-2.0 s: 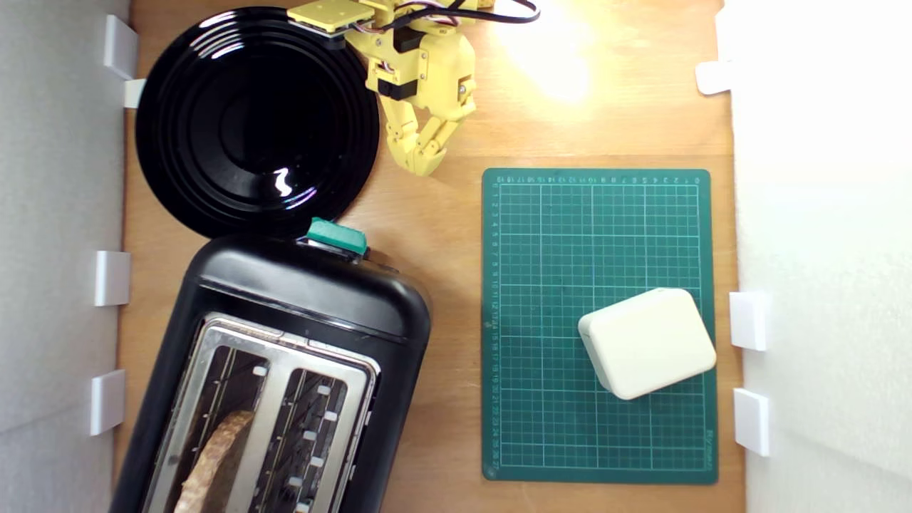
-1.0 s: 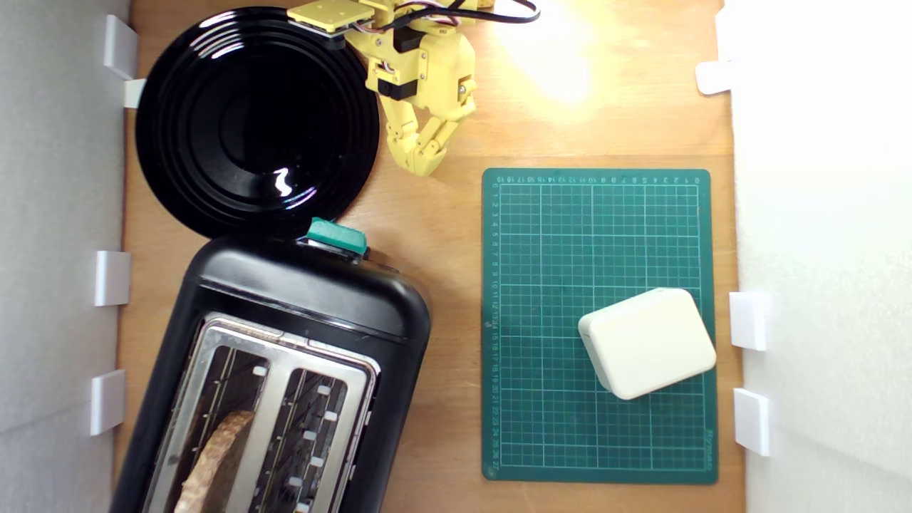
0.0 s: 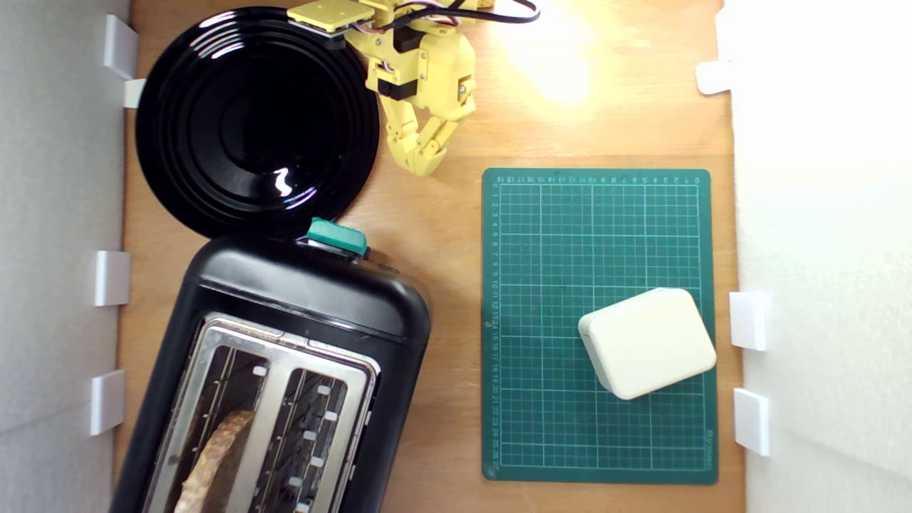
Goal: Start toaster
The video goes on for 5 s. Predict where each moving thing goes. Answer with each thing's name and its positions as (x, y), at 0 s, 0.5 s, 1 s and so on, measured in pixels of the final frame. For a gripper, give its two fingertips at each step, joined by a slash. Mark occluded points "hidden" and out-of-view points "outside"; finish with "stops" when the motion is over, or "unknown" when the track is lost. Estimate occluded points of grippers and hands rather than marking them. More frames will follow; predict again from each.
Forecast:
yellow gripper: (416, 172)/(425, 174) (416, 172)/(425, 174) (411, 171)/(420, 173) (387, 173)/(397, 176) (353, 179)/(365, 183) (329, 180)/(343, 185) (306, 201)/(321, 208) (313, 217)/(327, 223) (318, 230)/(331, 235) (324, 237)/(337, 242) (331, 247)/(343, 251)

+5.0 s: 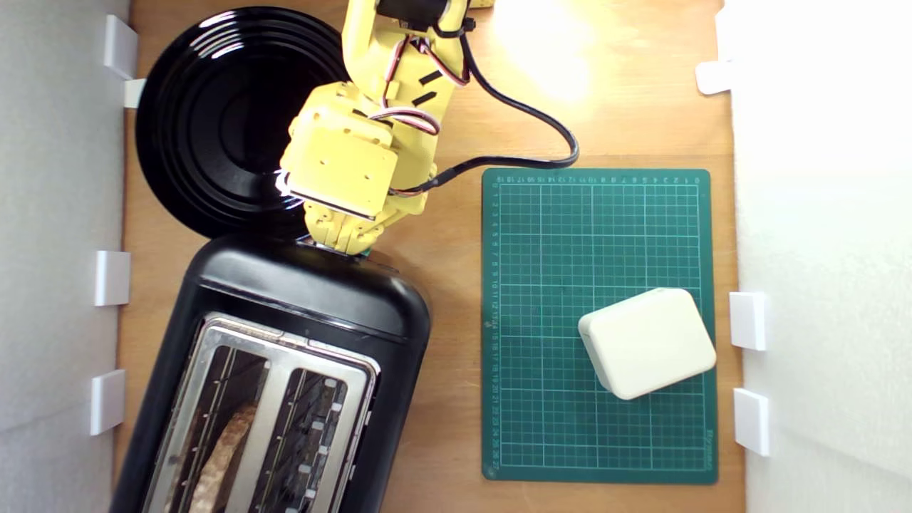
slice of bread: (222, 460) (231, 457) (237, 453) (239, 450) hidden hidden hidden hidden hidden hidden hidden
yellow gripper: (331, 247)/(343, 251) (335, 248)/(347, 252) (339, 249)/(351, 252) (339, 250)/(351, 253) (341, 251)/(352, 254) (341, 251)/(352, 254) (341, 252)/(352, 255) (339, 252)/(351, 255) (329, 251)/(342, 254) (344, 244)/(357, 247) (351, 219)/(365, 222)

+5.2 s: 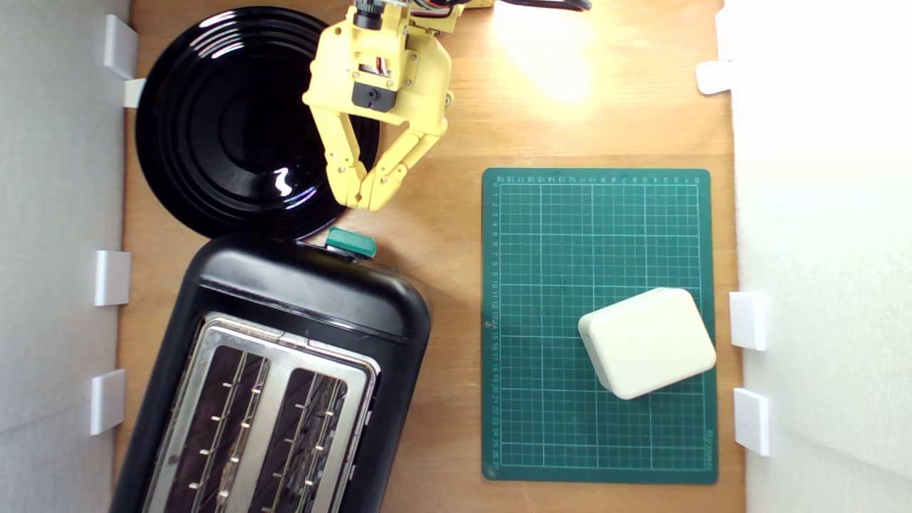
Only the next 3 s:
yellow gripper: (352, 205)/(366, 208) (366, 164)/(379, 167) (373, 156)/(384, 158) (391, 160)/(402, 163) (405, 166)/(416, 169) stops

